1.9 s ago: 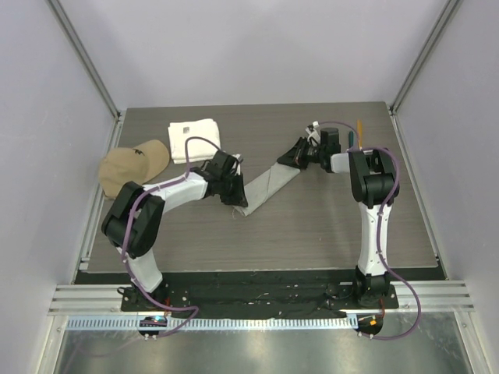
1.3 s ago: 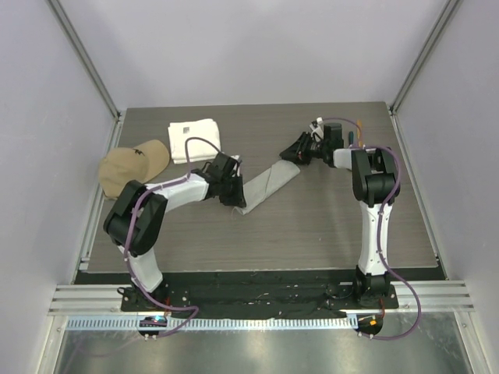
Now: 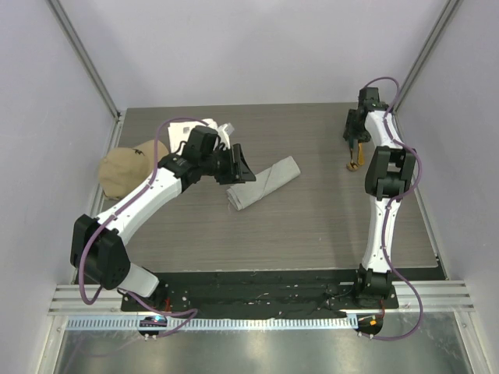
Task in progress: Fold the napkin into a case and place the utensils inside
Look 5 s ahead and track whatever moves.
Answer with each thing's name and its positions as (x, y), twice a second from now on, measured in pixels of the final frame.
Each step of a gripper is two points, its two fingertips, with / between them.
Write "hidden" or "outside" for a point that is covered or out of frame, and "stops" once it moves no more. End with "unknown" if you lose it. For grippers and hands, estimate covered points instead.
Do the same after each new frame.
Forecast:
gold spoon with green handle: (352, 152) (341, 161) (331, 171) (320, 179) (315, 181) (311, 183) (294, 180) (269, 185) (261, 188) (256, 191) (250, 193)
robot's left gripper: (245, 180)/(255, 178) (247, 183)/(260, 180) (284, 184)/(298, 183) (305, 185)/(319, 184) (302, 201)/(310, 199) (300, 202)/(307, 200) (287, 200)/(287, 200) (252, 201)/(252, 200) (252, 206)/(252, 206) (237, 199)/(243, 197) (225, 203)/(235, 197)
robot's right gripper: (346, 139)/(357, 142) (345, 140)/(345, 140) (329, 159)/(330, 159) (324, 160)/(326, 161) (318, 169)/(319, 170) (319, 167)/(320, 168) (310, 165)/(317, 169) (275, 168)/(289, 174) (266, 169)/(266, 170) (263, 166)/(264, 168) (262, 171)/(263, 173)

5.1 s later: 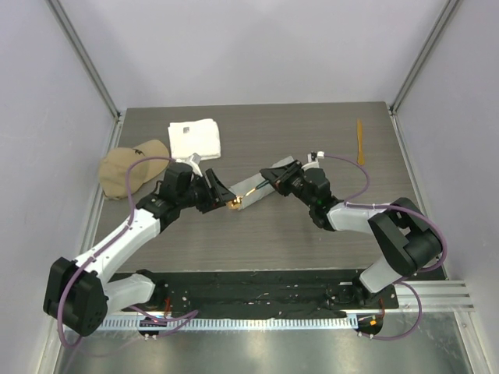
gold spoon with green handle: (249, 193) (246, 188) (242, 183) (245, 183) (249, 184) (252, 182) (258, 177) stops
robot's left gripper: (225, 202)/(235, 196) (234, 195)/(234, 195) (221, 186)/(221, 186) (226, 191)/(226, 191) (231, 187)/(231, 187) (234, 188)/(234, 188) (241, 183)/(241, 183) (248, 182)/(249, 182) (249, 181)/(250, 180) (241, 187)/(250, 177) (225, 178)/(244, 165)
robot's right gripper: (262, 171)/(263, 173) (261, 169)/(262, 172) (278, 158)/(290, 165) (300, 169)/(308, 173) (301, 164)/(307, 167) (296, 164)/(301, 167) (295, 161)/(299, 165) (294, 163)/(299, 166) (294, 162)/(299, 166) (301, 159)/(308, 163) (337, 137)/(356, 144)

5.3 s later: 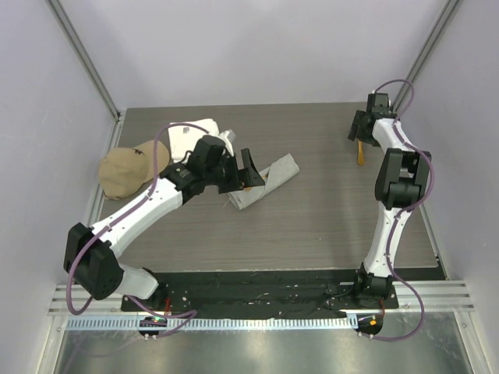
gold knife: (359, 143) (359, 143) (356, 147) (345, 157) (338, 161) (338, 161) (338, 161) (333, 159) (330, 173) (322, 187) (323, 193)
robot's left gripper: (242, 186)/(262, 181) (243, 192)/(263, 189) (250, 198)/(268, 195) (270, 200)/(288, 199) (278, 198)/(295, 199) (280, 197)/(294, 200) (279, 197)/(294, 200) (277, 194)/(292, 197) (289, 197)/(305, 203) (302, 202)/(314, 207) (304, 204)/(316, 208)
robot's right gripper: (353, 140)/(372, 144) (356, 147)/(364, 148) (354, 155)/(355, 155) (332, 184)/(332, 184) (338, 157)/(350, 168) (339, 156)/(349, 163) (330, 155)/(339, 162) (332, 162)/(333, 163) (328, 177)/(328, 177) (321, 193)/(321, 193) (324, 194)/(324, 194)

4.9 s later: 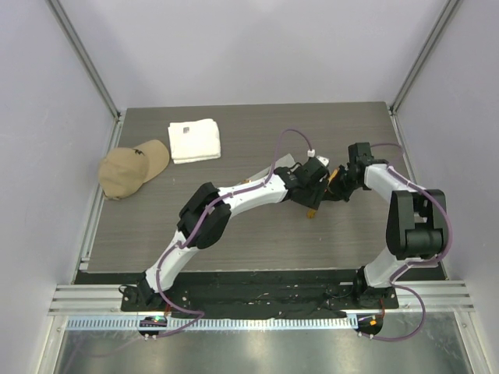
gold knife: (323, 193) (323, 193) (321, 194) (318, 197) (317, 210) (317, 213) stops
robot's left gripper: (303, 200)/(317, 206) (303, 206)/(318, 211) (304, 206)/(316, 210) (306, 210)/(307, 211) (304, 214)/(305, 214) (305, 216)/(305, 216) (307, 209)/(307, 209) (278, 207)/(278, 207) (262, 206)/(270, 208) (263, 212)/(271, 213) (265, 212)/(273, 213)
robot's right gripper: (322, 198)/(322, 198) (330, 192)/(333, 193) (330, 189)/(334, 192) (328, 195)/(333, 199) (315, 193)/(325, 201) (316, 201)/(323, 207) (312, 210)/(320, 215) (312, 200)/(325, 202) (311, 210)/(321, 212) (311, 213)/(318, 214) (313, 216)/(315, 216)

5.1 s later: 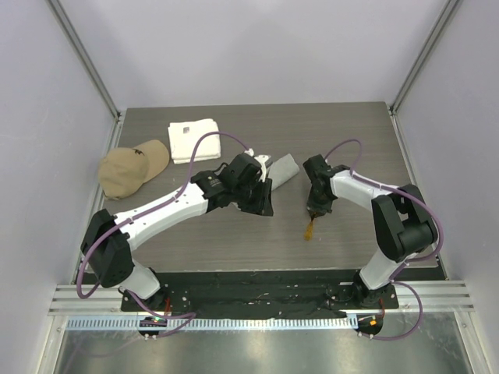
robot's left gripper: (265, 212)/(273, 213) (272, 216)/(280, 218) (282, 222)/(292, 225) (283, 218)/(292, 221) (283, 218)/(293, 221) (283, 218)/(292, 221) (283, 218)/(292, 222) (288, 220)/(298, 224) (301, 226)/(302, 227) (305, 230)/(305, 230) (303, 230)/(303, 230)
robot's right gripper: (314, 217)/(315, 217) (313, 215)/(313, 215) (311, 214)/(311, 214) (310, 189)/(321, 192) (303, 211)/(319, 214) (305, 217)/(312, 219) (309, 217)/(309, 217) (314, 218)/(314, 218) (321, 207)/(328, 210) (322, 208)/(330, 212) (321, 212)/(329, 215)

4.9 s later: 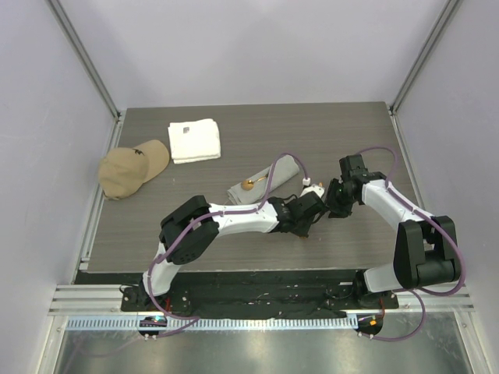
gold knife: (312, 210) (311, 209) (310, 208) (310, 208) (310, 208) (310, 208) (310, 207) (308, 206) (306, 205) (302, 205) (299, 206)
robot's right gripper: (321, 212)/(329, 216) (320, 211)/(328, 215) (310, 211)/(320, 217) (305, 218)/(313, 223) (303, 218)/(311, 223) (304, 217)/(314, 222) (307, 218)/(318, 223) (304, 216)/(315, 222) (301, 216)/(310, 221) (303, 218)/(306, 220) (308, 222)/(308, 222)

